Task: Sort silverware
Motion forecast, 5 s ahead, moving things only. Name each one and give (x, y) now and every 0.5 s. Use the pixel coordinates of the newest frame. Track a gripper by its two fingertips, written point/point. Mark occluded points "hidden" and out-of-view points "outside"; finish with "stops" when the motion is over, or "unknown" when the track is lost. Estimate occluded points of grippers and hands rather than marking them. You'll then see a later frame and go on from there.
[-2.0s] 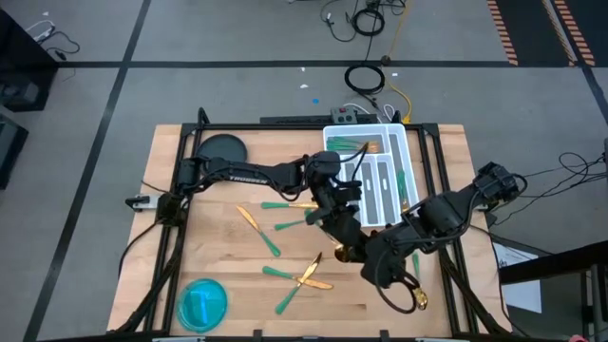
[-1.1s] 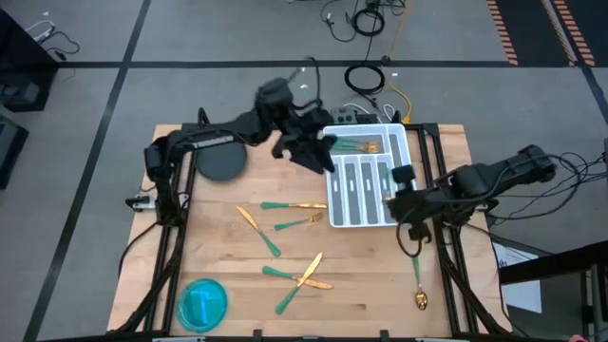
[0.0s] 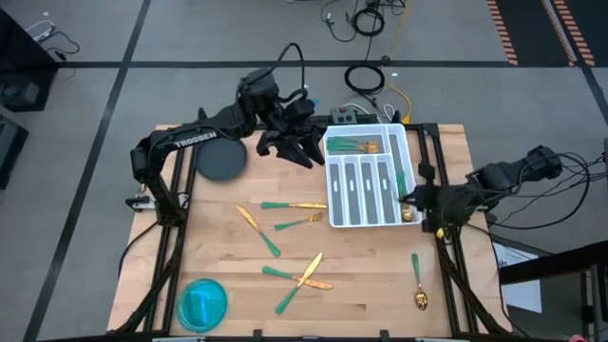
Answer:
robot's left gripper: (323, 164)/(311, 167) (320, 167)/(308, 170) (320, 158)/(308, 162) (321, 158)/(309, 163) (320, 166)/(309, 172) (319, 167)/(309, 173) (319, 167)/(309, 173) (323, 164)/(315, 171) (325, 198)/(316, 204) (320, 227)/(309, 234) (318, 228)/(307, 234)
robot's right gripper: (398, 201)/(398, 201) (392, 225)/(392, 225) (403, 211)/(403, 211) (406, 209)/(406, 209) (405, 207)/(405, 207) (404, 204)/(404, 204) (402, 205)/(405, 202) (390, 215)/(394, 211) (399, 265)/(402, 263) (406, 306)/(417, 302) (415, 287)/(427, 283)

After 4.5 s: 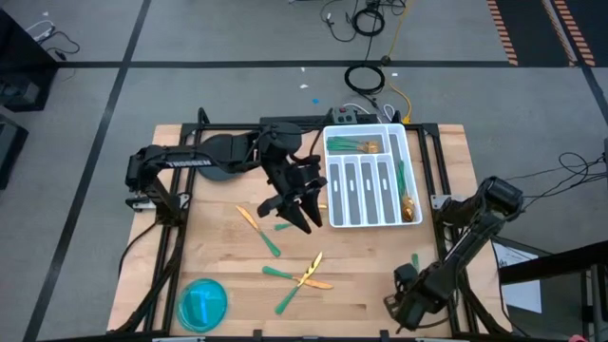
gold spoon with green handle: (419, 283) hidden hidden hidden hidden hidden (415, 193) (410, 194) (408, 191) (407, 192) (399, 190)
robot's left gripper: (320, 227)/(309, 234) (318, 228)/(307, 234) (320, 220)/(309, 226) (322, 202)/(313, 209) stops
robot's right gripper: (406, 306)/(417, 302) (415, 287)/(427, 283) (412, 292)/(421, 289) (408, 293)/(408, 293) (392, 249)/(392, 249) (409, 184)/(409, 184) (416, 194)/(416, 194) (409, 198)/(409, 198) (411, 197)/(411, 197) (411, 198)/(411, 198) (391, 195)/(402, 191)

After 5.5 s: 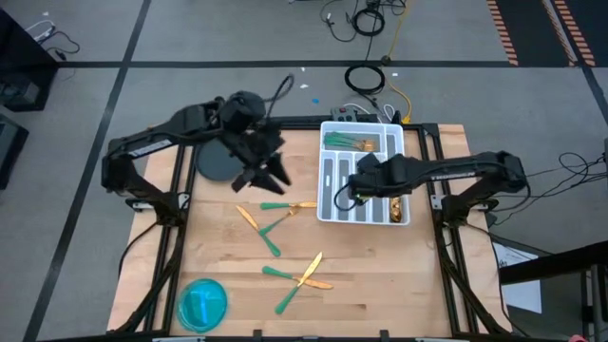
gold fork with green handle: (280, 220) (280, 220) (280, 220) (280, 219) hidden hidden hidden hidden (343, 139) (347, 141) (348, 141)
robot's left gripper: (290, 184)/(284, 193) (272, 193)/(274, 202) (274, 202)/(281, 208) (277, 216)/(284, 223) (280, 223)/(280, 223) (306, 210)/(306, 210) (315, 128)/(315, 128) (332, 114)/(332, 114) (345, 117)/(345, 117) (352, 131)/(352, 131) (350, 133)/(350, 134)
robot's right gripper: (366, 181)/(378, 173) (375, 201)/(384, 191) (387, 216)/(394, 204) (393, 225)/(399, 211) (396, 233)/(401, 220) (397, 227)/(402, 213) (397, 225)/(403, 212) (394, 220)/(401, 208) (390, 222)/(398, 210) stops

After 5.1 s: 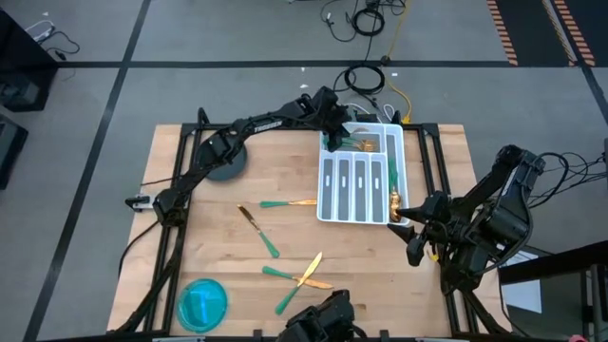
gold knife with green handle: (297, 278) (297, 278) (297, 278) (297, 278) (297, 278) (297, 278) (297, 278) (297, 278) (296, 277) (295, 274) (267, 222)
gold knife with green handle: (299, 283) (299, 283) (299, 283) (299, 283) (299, 283) (299, 283) (299, 283) (299, 283) (297, 281) (295, 276) (295, 265)
robot's left gripper: (349, 134)/(349, 136) (348, 129)/(349, 133) (297, 140)/(296, 145) (276, 204)/(274, 210) (246, 222)/(244, 229) (238, 219)/(237, 227) (239, 216)/(239, 223) stops
robot's right gripper: (389, 224)/(396, 212) (389, 224)/(396, 211) (392, 220)/(401, 205) (367, 202)/(376, 187) (317, 230)/(314, 214) (310, 269)/(300, 257) (313, 275)/(303, 265) (314, 273)/(305, 263) (312, 266)/(311, 265) (309, 265)/(309, 265) (302, 245)/(302, 245)

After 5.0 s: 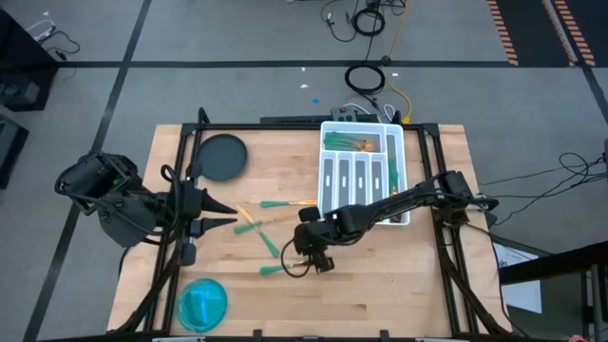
gold knife with green handle: (258, 231) (258, 231) (258, 231) (258, 231) (258, 231) (258, 231) (255, 237) (252, 244) stops
gold knife with green handle: (267, 222) (264, 216) (262, 214) (262, 214) (262, 214) (262, 210) (274, 206) (290, 203) (315, 174) (328, 171) (330, 175)
robot's left gripper: (237, 212)/(237, 219) (252, 194)/(254, 200) (267, 206)/(272, 215) (256, 203)/(262, 214) (254, 206)/(257, 218) (253, 212)/(253, 213) (258, 216)/(259, 217) (276, 212)/(277, 213) (319, 177)/(319, 177) (326, 178)/(327, 178) (332, 181)/(333, 181)
robot's right gripper: (302, 245)/(302, 245) (312, 235)/(311, 226) (379, 191)/(379, 175) (385, 202)/(384, 186) (382, 204)/(382, 188) (381, 203)/(381, 188) (382, 203)/(381, 187) (385, 201)/(384, 185) (387, 198)/(387, 183) (393, 201)/(390, 185) (394, 203)/(391, 187)

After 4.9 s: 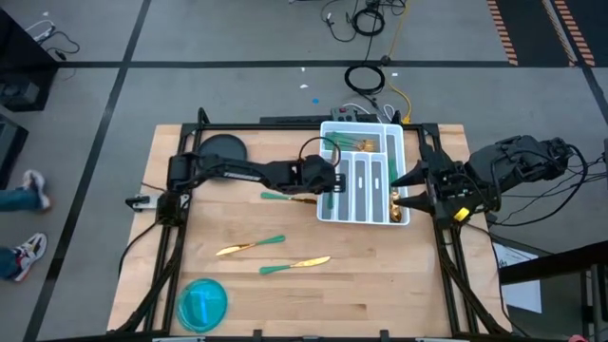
gold knife with green handle: (332, 176) (326, 174) (328, 182) (329, 188) stops
robot's left gripper: (332, 181)/(333, 181) (327, 178)/(328, 178) (330, 190)/(331, 190) (328, 193)/(329, 193) (326, 196)/(334, 196) (336, 185)/(344, 188) (289, 175)/(291, 185) (278, 186)/(278, 195) (284, 193)/(284, 202) (290, 205)/(290, 208) (286, 203)/(287, 204)

